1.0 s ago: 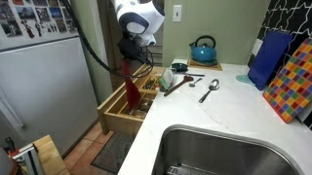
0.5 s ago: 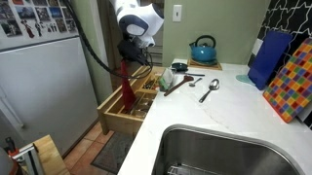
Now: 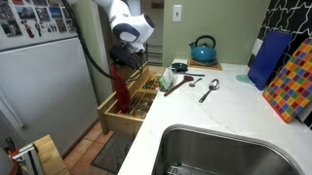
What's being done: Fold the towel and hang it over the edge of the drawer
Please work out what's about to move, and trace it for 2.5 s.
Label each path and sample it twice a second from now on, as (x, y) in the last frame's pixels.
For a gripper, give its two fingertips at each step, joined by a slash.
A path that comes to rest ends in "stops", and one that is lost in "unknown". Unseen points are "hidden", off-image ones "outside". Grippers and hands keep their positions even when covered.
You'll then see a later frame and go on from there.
red towel: (121, 91) (119, 93) (118, 96) (119, 99) stops
gripper: (113, 66)/(113, 65) (103, 75)/(102, 74) (100, 81)/(99, 81) (103, 84)/(95, 79) (110, 76)/(95, 69) (120, 60)/(102, 56)

